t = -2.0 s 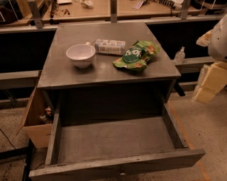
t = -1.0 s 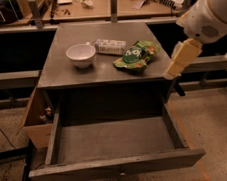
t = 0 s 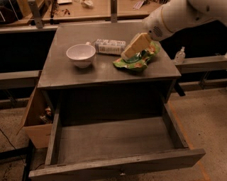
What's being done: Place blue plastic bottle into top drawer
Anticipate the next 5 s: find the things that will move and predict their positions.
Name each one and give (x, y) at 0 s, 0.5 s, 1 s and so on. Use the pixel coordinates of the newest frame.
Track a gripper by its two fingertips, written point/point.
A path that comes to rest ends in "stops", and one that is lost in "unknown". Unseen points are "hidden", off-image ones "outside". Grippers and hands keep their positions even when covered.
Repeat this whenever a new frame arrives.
plastic bottle with blue label: (107, 47) (107, 47) (107, 47) (107, 47) (107, 47) (107, 47) (107, 47) (106, 45) (104, 40) (108, 32) (113, 31)
robot gripper: (123, 58)/(125, 51) (117, 51)/(119, 45) (115, 50)/(116, 43) (116, 49)/(117, 42) (117, 48)/(120, 41) (111, 51)/(115, 42) (109, 54)/(114, 41) (106, 50)/(111, 39) (106, 45)/(110, 35) (111, 37)/(115, 26) (118, 37)/(124, 25)

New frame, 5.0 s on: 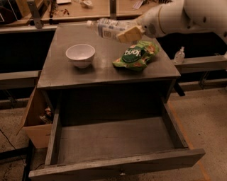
plastic bottle with blue label: (113, 31) (116, 56) (116, 67) (115, 72) (116, 87) (122, 109) (128, 127) (123, 132) (120, 131) stops
robot gripper: (118, 37)/(124, 25) (120, 63)/(127, 50) (121, 74)/(128, 60) (120, 79)/(127, 65) (123, 94)/(130, 77) (129, 116)/(135, 99) (134, 133)/(138, 117) (128, 137)/(133, 123) (123, 136)/(129, 119) (122, 129)/(128, 113) (127, 113)/(129, 106)

